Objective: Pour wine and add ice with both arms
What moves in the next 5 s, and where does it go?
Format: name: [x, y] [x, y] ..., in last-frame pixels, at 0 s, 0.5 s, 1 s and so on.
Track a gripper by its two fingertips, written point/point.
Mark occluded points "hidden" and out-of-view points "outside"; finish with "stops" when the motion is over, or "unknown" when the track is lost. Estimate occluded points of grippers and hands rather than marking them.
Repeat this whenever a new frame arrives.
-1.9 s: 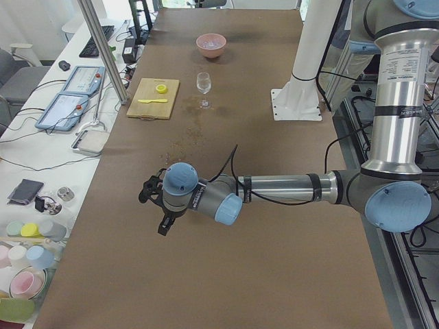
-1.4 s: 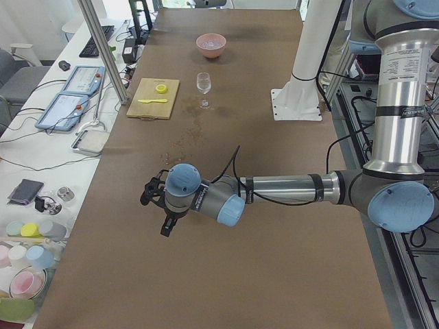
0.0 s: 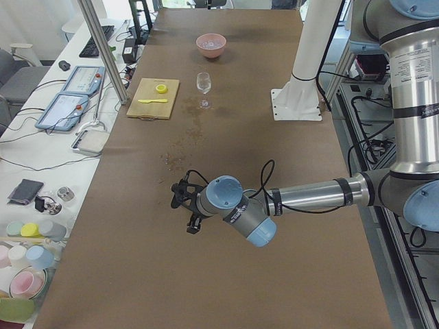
steel jigger: hidden hidden [178, 194] [178, 194] [178, 194] [178, 194] [178, 194] [178, 194] [178, 194] [178, 194] [179, 184]
robot's left gripper: [190, 225]/[198, 202] [187, 196]/[198, 176] [175, 194]/[186, 174] [175, 197]/[186, 177] [174, 197]/[184, 178] [178, 200]/[186, 182] [178, 200]/[185, 184] [175, 199]/[182, 183] [173, 199]/[180, 183] [172, 201]/[179, 187] [173, 196]/[175, 192]

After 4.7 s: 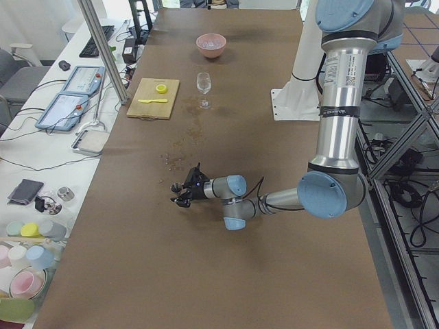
steel jigger: [178, 194] [179, 178] [181, 161] [189, 127] [196, 92] [198, 82] [200, 77] stops
robot's left gripper: [172, 201]/[178, 187] [173, 193]/[175, 190] [176, 164]/[178, 161] [175, 127]/[178, 125] [190, 97]/[193, 95] [194, 84]/[196, 83] [195, 81]/[197, 82] [195, 81]/[197, 82] [195, 82]/[198, 84] [196, 79]/[198, 82] [196, 77]/[199, 80]

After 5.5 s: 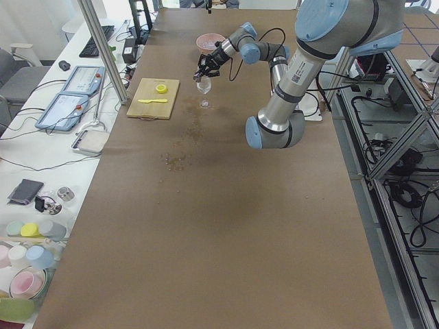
steel jigger: [199, 76] [199, 75] [198, 77] [187, 111] [177, 146] [172, 165] [173, 174] [173, 182] stops
robot's left gripper: [195, 76]/[198, 79] [194, 79]/[197, 81] [192, 83]/[194, 82] [182, 108]/[184, 106] [169, 154]/[171, 151] [168, 178]/[170, 174] [169, 185]/[171, 181] [168, 184]/[170, 179] [166, 189]/[175, 174] [171, 192]/[180, 176] [181, 197]/[191, 180]
robot's right gripper: [211, 17]/[209, 13] [210, 17]/[208, 13] [208, 18]/[206, 14] [206, 23]/[204, 19] stops

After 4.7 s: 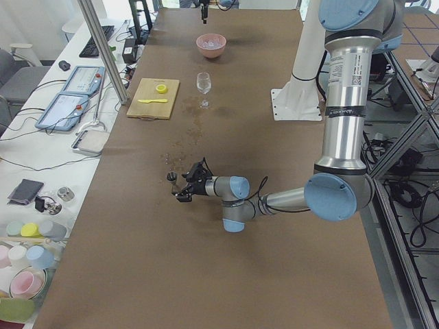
robot's left gripper: [174, 193]/[184, 177] [186, 200]/[196, 183] [198, 219]/[208, 200] [194, 227]/[201, 205] [189, 227]/[192, 204] stops
robot's right gripper: [205, 27]/[204, 23] [205, 26]/[204, 22] [205, 25]/[203, 22] [206, 32]/[204, 28] [211, 39]/[209, 34] [212, 46]/[211, 40] [210, 49]/[208, 43] [211, 49]/[209, 45] [211, 49]/[210, 45] [211, 49]/[211, 47] [206, 48]/[206, 46]

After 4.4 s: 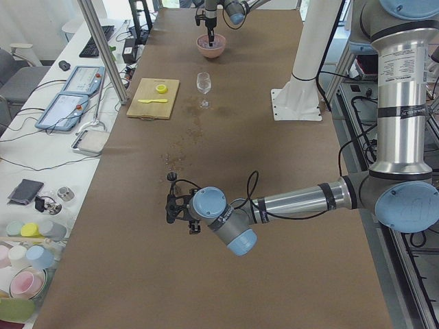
clear ice cube: [211, 46] [205, 44] [201, 50] [197, 61] [195, 68] [199, 70] [202, 71] [203, 79] [204, 88] stops
robot's left gripper: [191, 225]/[191, 202] [191, 225]/[191, 201] [191, 226]/[192, 202] [192, 227]/[192, 203] [192, 227]/[192, 203] [192, 227]/[192, 203] [192, 227]/[192, 203] [193, 228]/[193, 204] [193, 229]/[193, 205] [191, 228]/[192, 204] [187, 233]/[189, 210]
robot's right gripper: [211, 49]/[211, 47] [208, 48]/[208, 46] [198, 50]/[199, 49] [192, 66]/[194, 64] [194, 72]/[196, 71] [199, 72]/[200, 70] [200, 74]/[202, 72] [200, 74]/[202, 72] [199, 69]/[202, 67] [201, 40]/[203, 37] [209, 21]/[208, 16]

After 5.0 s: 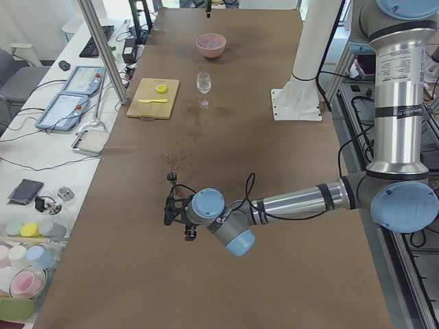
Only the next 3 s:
robot's left gripper: [187, 232]/[189, 209] [185, 248]/[191, 226] [185, 241]/[188, 217] [189, 234]/[194, 211] [197, 245]/[202, 220] [195, 244]/[200, 220] [192, 237]/[198, 214]
robot's right gripper: [209, 21]/[208, 16] [211, 15]/[208, 9] [211, 13]/[208, 8] stops

